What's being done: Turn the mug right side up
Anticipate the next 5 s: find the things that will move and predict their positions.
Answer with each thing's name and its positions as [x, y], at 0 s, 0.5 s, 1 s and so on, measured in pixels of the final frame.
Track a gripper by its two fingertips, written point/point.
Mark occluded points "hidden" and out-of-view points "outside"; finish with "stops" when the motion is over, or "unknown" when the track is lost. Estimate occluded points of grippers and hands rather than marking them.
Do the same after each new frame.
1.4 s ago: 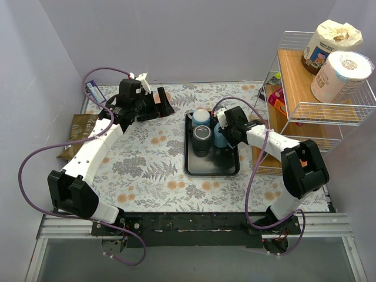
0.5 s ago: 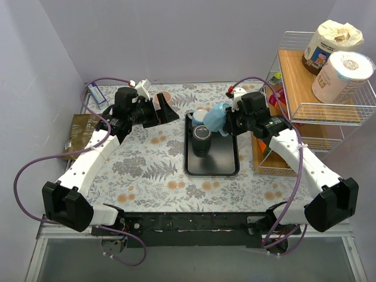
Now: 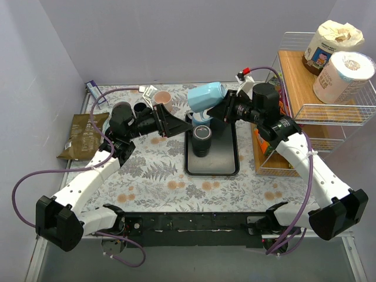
light blue faceted mug: [206, 98] [201, 96] [195, 95] [189, 93] [189, 95] [189, 97] [189, 97] [187, 97] [183, 98] [147, 110] [115, 120]
robot's left gripper: [186, 123]/[192, 125] [192, 117]/[195, 118] [191, 111]/[192, 111] [191, 112]/[191, 111] [191, 114]/[191, 114] [191, 117]/[192, 117] [191, 120]/[192, 120] [191, 118]/[191, 118] [186, 117]/[187, 117] [155, 128]/[158, 127] [120, 144]/[122, 142]
robot's right gripper: [208, 111]/[210, 111] [193, 107]/[194, 107] [188, 111]/[189, 111] [188, 109]/[189, 110] [188, 111]/[189, 111] [188, 113]/[189, 113] [188, 114]/[189, 114] [188, 113]/[189, 113] [186, 115]/[191, 115] [192, 117]/[198, 118] [197, 122]/[203, 124]

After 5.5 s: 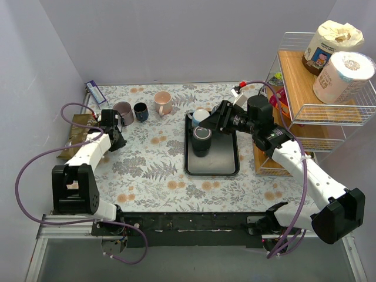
dark grey mug: [201, 140] [201, 140] [201, 140] [201, 140] [201, 140] [201, 140] [201, 139] [202, 140] [207, 143] [212, 148] [214, 149]
robot's left gripper: [117, 148]/[119, 147] [114, 141]/[117, 139] [109, 142]/[122, 135] [107, 132]/[125, 121] [119, 126]/[135, 114] [126, 128]/[141, 116] [128, 128]/[143, 117] [128, 128]/[143, 117] [131, 131]/[146, 121] stops
robot's right gripper: [200, 123]/[205, 125] [201, 123]/[206, 125] [200, 123]/[206, 126] [205, 130]/[215, 132] [190, 124]/[199, 118] [192, 136]/[197, 129] [190, 133]/[195, 125] [191, 133]/[195, 126] [194, 137]/[198, 131] [200, 143]/[203, 138] [201, 142]/[204, 136]

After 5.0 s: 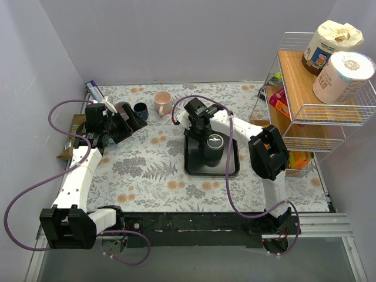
dark grey mug: [214, 149] [214, 149] [211, 146] [203, 143] [195, 146] [195, 150] [194, 153] [194, 152] [193, 148] [170, 154] [145, 151]
robot's left gripper: [132, 133]/[147, 123] [131, 133]/[147, 123] [135, 132]/[149, 122] [156, 126]/[165, 118] [172, 124]/[179, 117] [178, 121]/[182, 127] [183, 132]/[182, 139] [188, 136]/[188, 139] [187, 131]/[187, 132] [167, 139]/[169, 138] [140, 140]/[143, 139]
robot's right gripper: [201, 142]/[204, 137] [204, 141]/[204, 141] [200, 134]/[200, 134] [196, 129]/[196, 128] [190, 128]/[190, 127] [186, 132]/[187, 131] [188, 135]/[188, 134] [187, 133]/[187, 133] [186, 130]/[187, 127] [187, 127]/[196, 119] [191, 131]/[201, 124]

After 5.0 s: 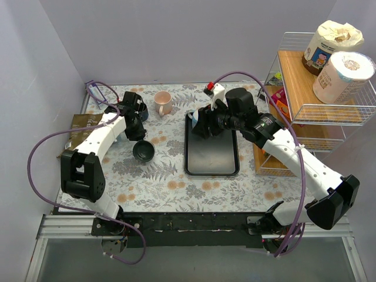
dark grey mug: [143, 151] [142, 151] [140, 151] [136, 153] [128, 154] stops
grey-blue mug with lettering: hidden hidden hidden hidden hidden hidden hidden [220, 118] [220, 118] [219, 119] [219, 126]
robot's left gripper: [139, 140]/[142, 139] [137, 139]/[140, 138] [138, 136]/[141, 136] [133, 142]/[136, 142] [125, 144]/[128, 143] [122, 141]/[135, 140] [133, 130]/[153, 126] [144, 121]/[162, 115] [149, 127]/[166, 120] [148, 127]/[166, 121] [148, 132]/[166, 126]
robot's right gripper: [192, 131]/[201, 125] [194, 138]/[204, 132] [195, 140]/[204, 134] [194, 141]/[202, 135] [194, 141]/[203, 135] [198, 140]/[208, 135] [219, 122]/[231, 120] [222, 105]/[234, 107] [223, 100]/[233, 106] [221, 106]/[229, 113] [223, 112]/[230, 119]

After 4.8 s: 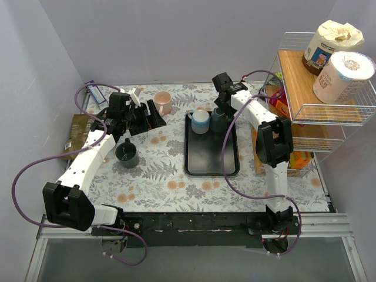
grey-blue mug with lettering: [219, 120] [220, 136] [216, 146] [217, 147] [218, 149] [218, 148] [216, 143] [210, 141] [204, 140] [200, 141] [201, 143]
robot's left gripper: [148, 129]/[166, 123] [148, 133]/[166, 127] [148, 137]/[165, 131] [148, 137]/[165, 131] [148, 139]/[165, 132] [148, 138]/[165, 132] [149, 134]/[166, 128] [160, 124]/[173, 121] [181, 122]/[186, 127] [188, 125]/[189, 130] [192, 127]/[192, 130]
robot's right gripper: [222, 108]/[229, 115] [224, 125]/[231, 132] [220, 135]/[227, 139] [221, 136]/[226, 138] [221, 136]/[225, 139] [221, 137]/[222, 137] [216, 124]/[217, 124] [200, 122]/[201, 122] [194, 119]/[194, 118] [194, 122]/[194, 122] [193, 124]/[193, 123]

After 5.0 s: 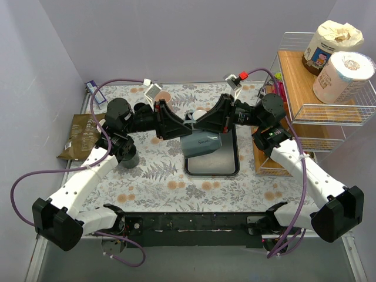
grey-blue mug with lettering: [201, 143] [199, 142] [177, 146] [154, 152] [148, 152] [148, 149] stops
robot's left gripper: [192, 127]/[192, 130] [192, 127]/[193, 128] [171, 134]/[174, 134] [148, 144]/[151, 144] [146, 143]/[149, 142] [147, 139]/[150, 139] [142, 142]/[154, 141] [143, 127]/[161, 124] [144, 109]/[164, 104] [149, 108]/[168, 102] [151, 113]/[170, 108]
robot's right gripper: [193, 124]/[193, 124] [192, 124]/[192, 123] [194, 122]/[203, 121] [200, 133]/[210, 133] [201, 137]/[211, 138] [201, 139]/[211, 140] [201, 143]/[212, 144] [197, 121]/[209, 119] [190, 113]/[202, 108] [189, 115]/[199, 109] [191, 118]/[199, 111]

